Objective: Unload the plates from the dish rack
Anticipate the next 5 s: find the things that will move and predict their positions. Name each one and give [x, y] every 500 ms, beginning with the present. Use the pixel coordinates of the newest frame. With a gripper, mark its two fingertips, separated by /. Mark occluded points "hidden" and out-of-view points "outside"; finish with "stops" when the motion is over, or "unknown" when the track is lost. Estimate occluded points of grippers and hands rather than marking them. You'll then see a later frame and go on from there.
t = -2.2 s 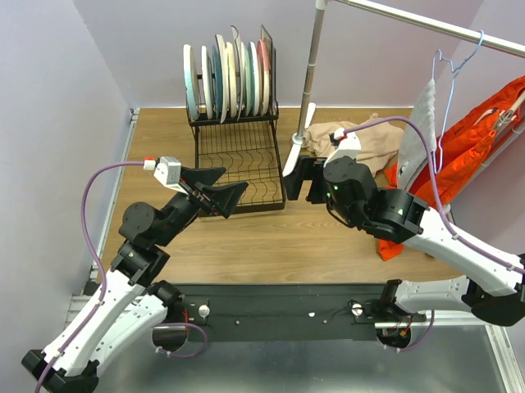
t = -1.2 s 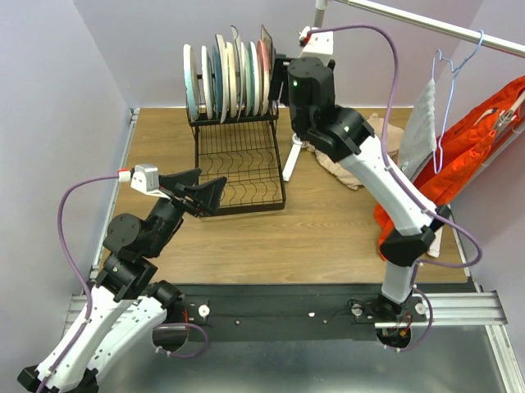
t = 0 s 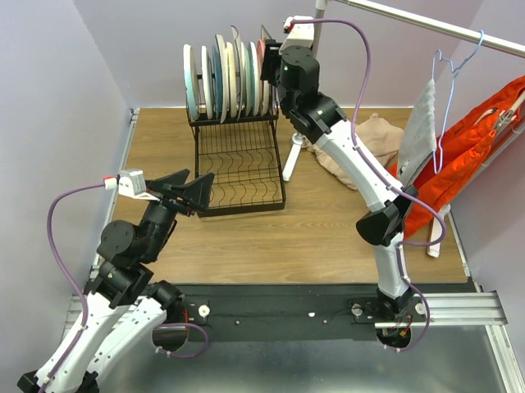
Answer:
robot's left gripper: [189, 169]/[212, 172] [189, 133]/[217, 134] [179, 91]/[206, 90] [177, 97]/[194, 97] [187, 96]/[198, 97] [189, 84]/[200, 86] [187, 78]/[198, 80] [190, 77]/[201, 78] [189, 73]/[194, 73] stops
robot's right gripper: [266, 57]/[289, 58] [276, 80]/[300, 80] [297, 139]/[322, 134] [294, 176]/[316, 167] [298, 177]/[320, 166] [295, 177]/[317, 167] stops

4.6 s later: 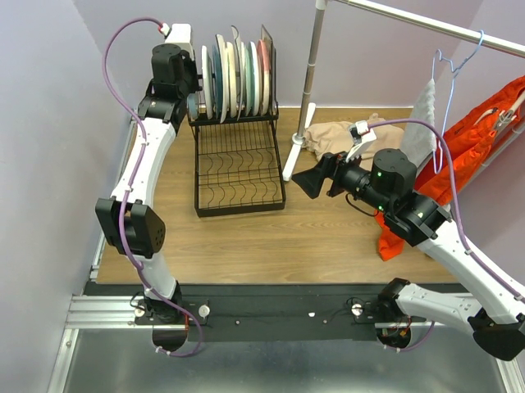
cream and blue plate with twig pattern: [190, 83] [193, 81] [194, 81] [195, 81] [196, 82] [195, 82] [194, 82] [192, 81] [191, 78] [191, 69] [190, 59]
robot's left gripper: [189, 72]/[194, 72] [189, 70]/[193, 70] [188, 70]/[192, 70] [187, 70]/[192, 71] [188, 70]/[193, 70] [188, 70]/[193, 70] [186, 70]/[191, 70] [184, 69]/[189, 69] [186, 66]/[190, 66] [193, 42]/[198, 43] [188, 36]/[193, 37]

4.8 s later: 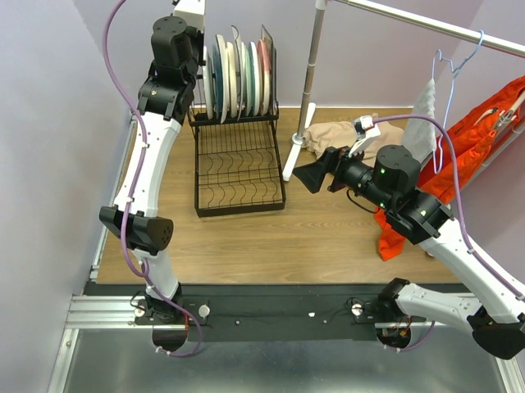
cream and blue plate with twig pattern: [190, 59] hidden hidden hidden hidden [256, 223] [262, 227] [269, 234] [272, 239] [271, 241] [268, 234]
robot's left gripper: [186, 35]/[191, 36] [188, 38]/[192, 39] [182, 38]/[187, 39] [214, 85]/[219, 86] [258, 168]/[262, 171] [275, 215]/[278, 217] [287, 227]/[290, 230] [297, 236]/[299, 239] [298, 242]/[300, 245] [299, 244]/[300, 246] [294, 242]/[300, 249]
robot's right gripper: [294, 169]/[317, 162] [295, 169]/[318, 162] [299, 169]/[321, 163] [309, 195]/[329, 192] [308, 192]/[330, 198] [302, 167]/[324, 174] [284, 192]/[303, 197] [281, 217]/[293, 219] [285, 228]/[287, 229] [285, 229]/[287, 230] [283, 221]/[285, 222]

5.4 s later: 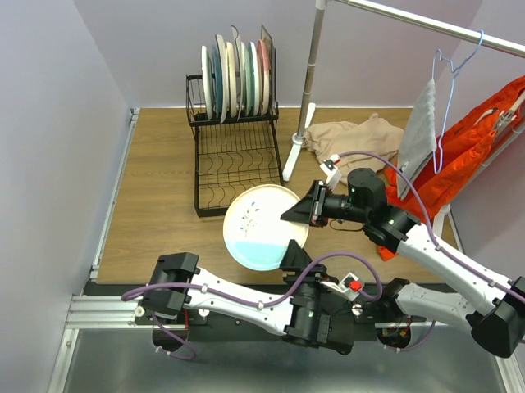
cream and blue plate with twig pattern: [266, 228] [261, 206] [290, 184] [321, 189] [333, 205] [326, 197] [327, 202] [328, 205] [327, 207] stops
robot's left gripper: [295, 241]/[302, 250] [289, 241]/[303, 255] [287, 215]/[306, 234] [224, 169]/[251, 181] [213, 163]/[241, 171] [205, 167]/[232, 176] [200, 168]/[227, 175] stops
robot's right gripper: [282, 215]/[284, 217] [276, 198]/[278, 200] [305, 175]/[307, 177] [338, 187]/[341, 189] [345, 201]/[349, 204] [340, 196]/[343, 199] [340, 205]/[346, 213] [339, 208]/[346, 217] [338, 211]/[347, 223] [339, 209]/[350, 224] [343, 216]/[356, 232]

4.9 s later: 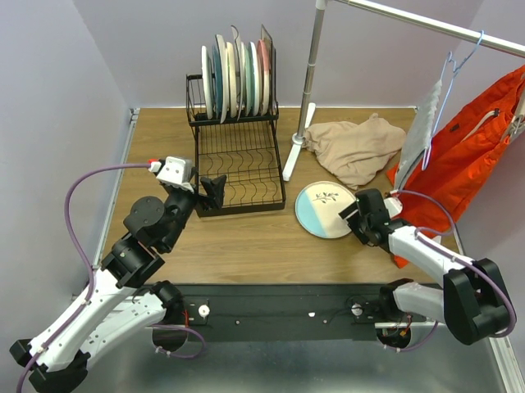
white plate with dark stripes: [208, 82] [208, 82] [208, 82] [208, 82] [208, 82] [208, 82] [208, 82] [205, 81] [205, 81] [202, 75] [193, 75]
blue hanger with grey cloth: [425, 124] [425, 123] [425, 122] [426, 120] [428, 118] stops
robot's left gripper: [197, 167]/[225, 175] [196, 167]/[224, 174] [196, 167]/[224, 174] [196, 167]/[224, 174] [186, 100]/[213, 99] [183, 62]/[200, 61] [204, 72]/[212, 72] [205, 72]/[209, 72] [203, 71]/[206, 71] [203, 62]/[206, 62] [195, 51]/[198, 51]
robot's right gripper: [342, 214]/[356, 231] [343, 219]/[355, 233] [341, 216]/[350, 229] [340, 212]/[350, 224] [325, 206]/[344, 214] [321, 205]/[337, 205] [320, 208]/[335, 206] stops

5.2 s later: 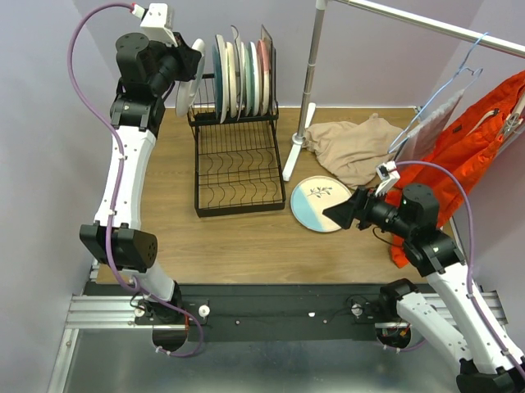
white plate with dark stripes: [189, 78] [175, 79] hidden hidden hidden hidden hidden [154, 126] [153, 128] [153, 131] [153, 133]
robot's left gripper: [194, 51]/[197, 51] [182, 51]/[184, 51] [154, 57]/[156, 56] [148, 86]/[150, 86] [158, 101]/[159, 100] [156, 105]/[157, 104] [158, 105]/[159, 104] [160, 106]/[162, 106] [162, 106]/[163, 106] [165, 108]/[167, 107] [166, 109]/[168, 109]

